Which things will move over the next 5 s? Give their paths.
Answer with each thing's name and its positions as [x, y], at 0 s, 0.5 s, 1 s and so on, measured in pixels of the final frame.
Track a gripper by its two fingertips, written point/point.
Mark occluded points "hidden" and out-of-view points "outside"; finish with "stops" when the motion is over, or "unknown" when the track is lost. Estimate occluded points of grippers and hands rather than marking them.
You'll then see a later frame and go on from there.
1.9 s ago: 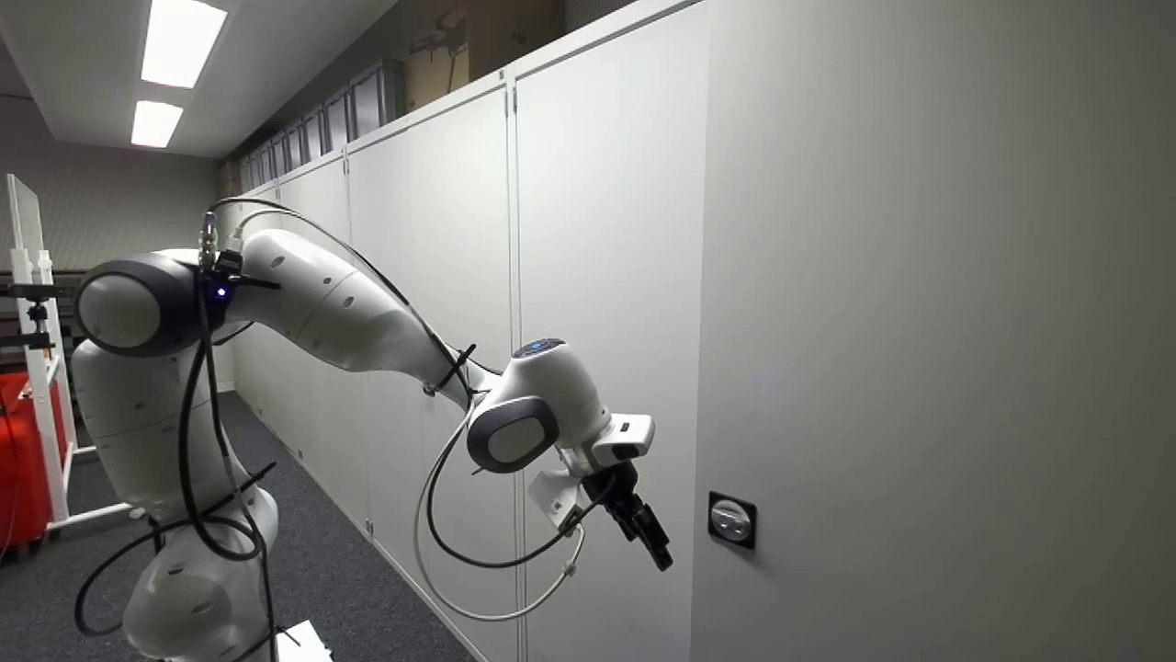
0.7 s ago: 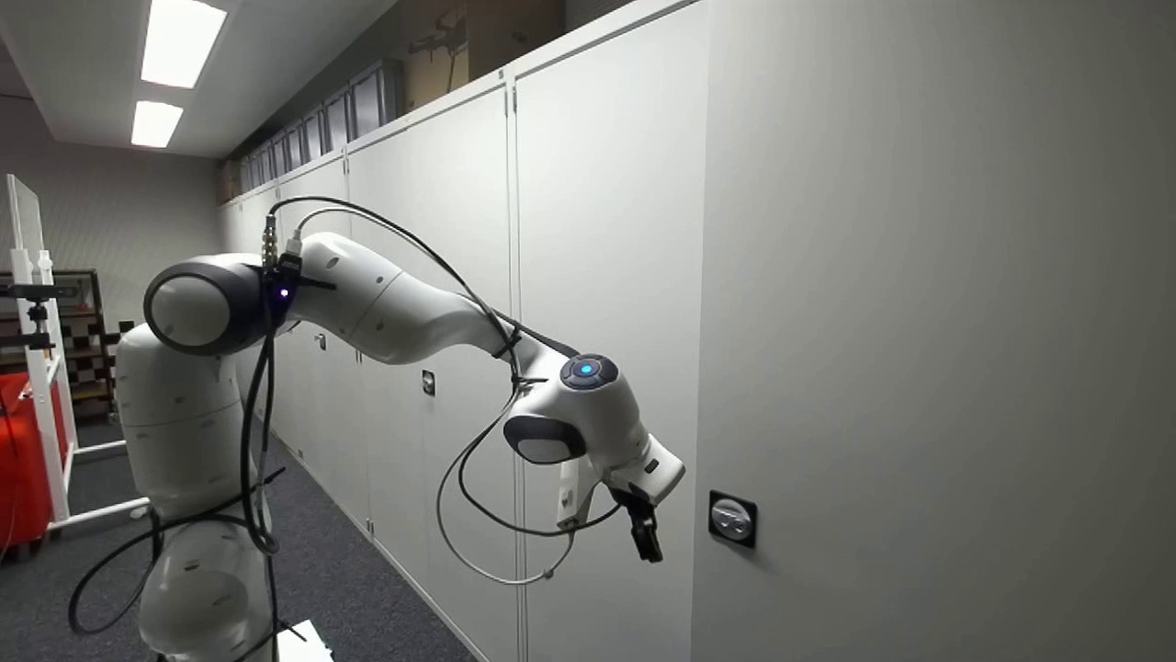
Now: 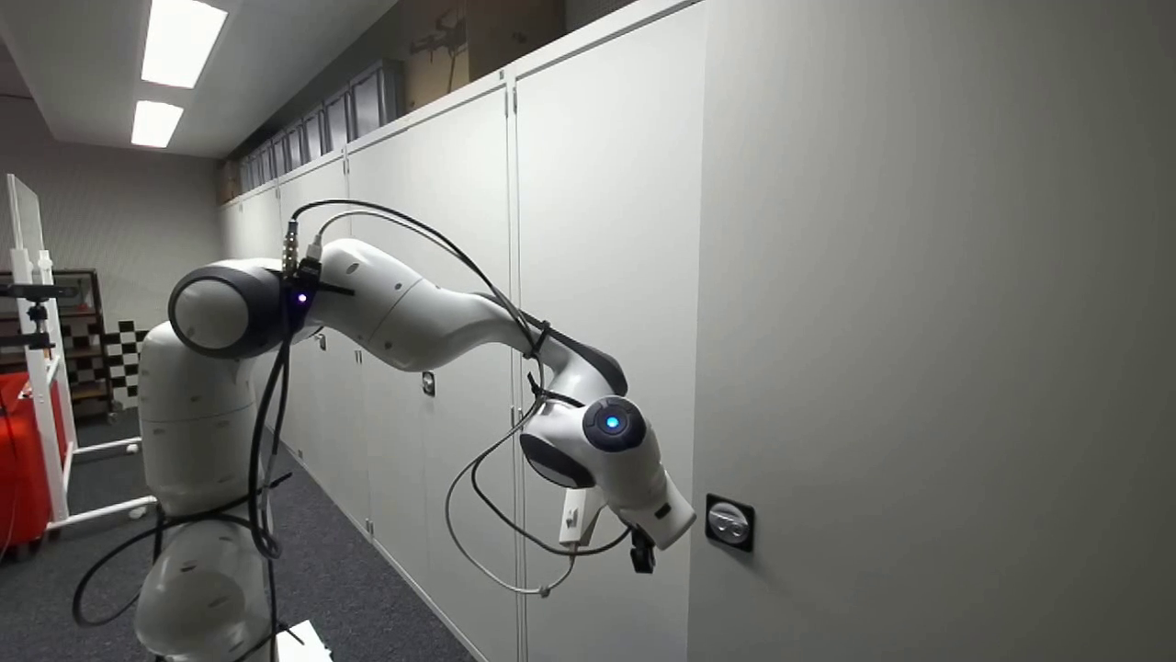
gripper: [649, 563]/[650, 509] [656, 574]/[662, 518] [663, 577]/[670, 521] [664, 579]/[671, 522] [664, 579]/[671, 522] [664, 579]/[671, 522] [664, 579]/[671, 522] [664, 579]/[671, 522] [666, 577]/[675, 520] [673, 572]/[688, 518] [679, 585]/[693, 530]

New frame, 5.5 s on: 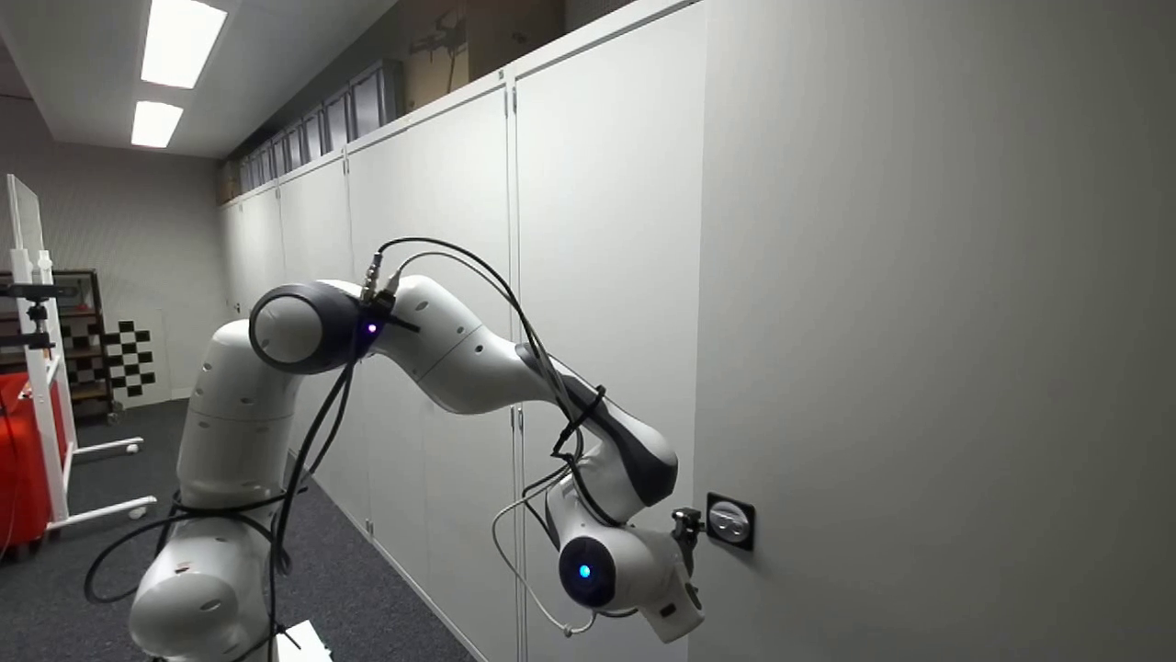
gripper: [691, 589]/[699, 533] [695, 574]/[701, 520] [702, 563]/[703, 510] [709, 560]/[709, 509] [716, 560]/[716, 510] [721, 547]/[721, 517] [720, 534]/[720, 512] [717, 533]/[719, 504] [717, 531]/[723, 501] [719, 537]/[727, 508] [723, 542]/[731, 511]

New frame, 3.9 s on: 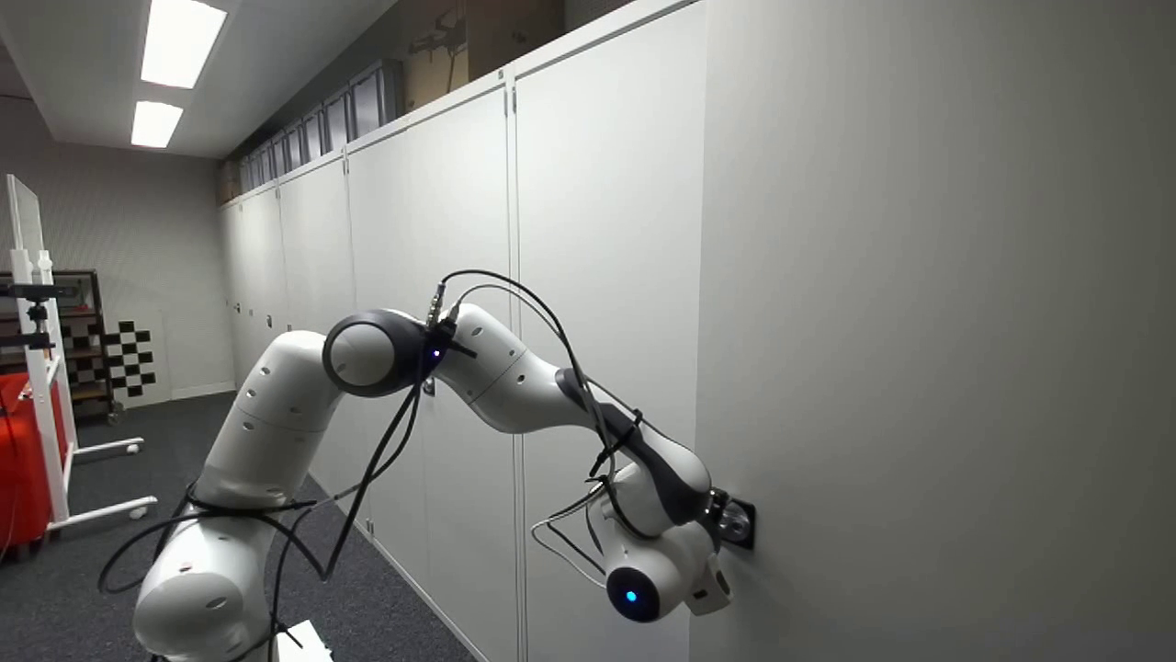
gripper: [717, 531]/[723, 501] [719, 536]/[727, 506] [722, 542]/[730, 511] [729, 534]/[735, 512] [732, 528]/[735, 512] [732, 528]/[735, 512] [734, 527]/[737, 511] [741, 522]/[743, 506] stops

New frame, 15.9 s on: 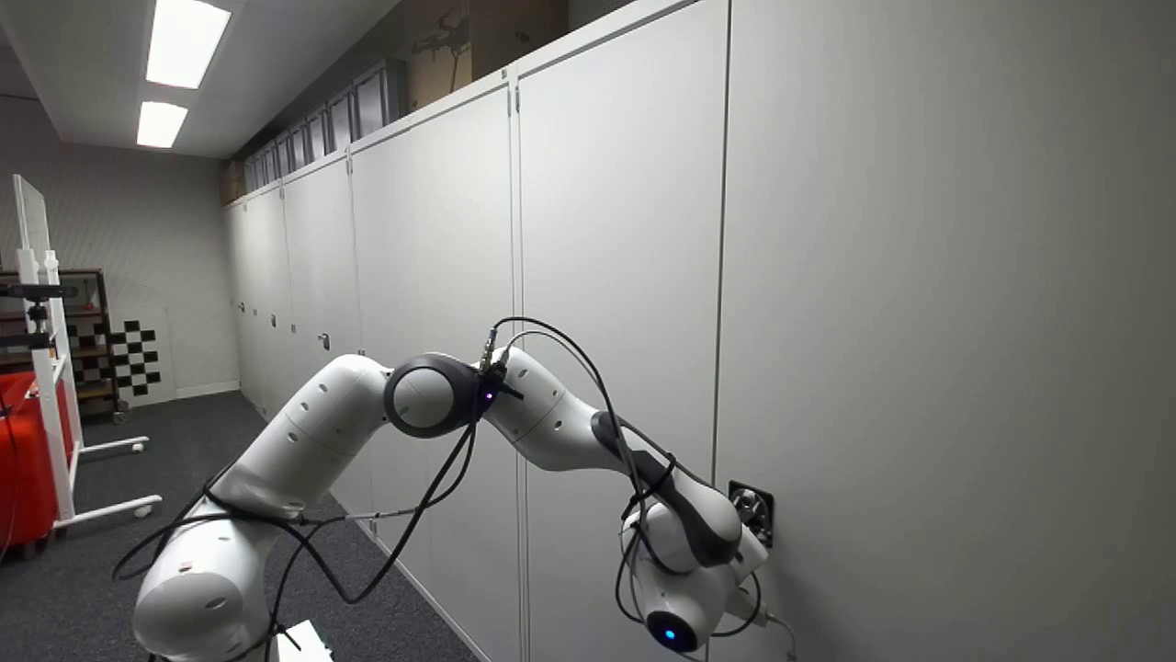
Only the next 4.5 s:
gripper: [754, 507]/[738, 503] [754, 507]/[738, 503] [754, 506]/[738, 504] [762, 502]/[738, 499] [809, 482]/[760, 477] [817, 498]/[767, 489] [808, 525]/[758, 505] [776, 541]/[732, 509] [735, 552]/[700, 509] [699, 555]/[676, 506]

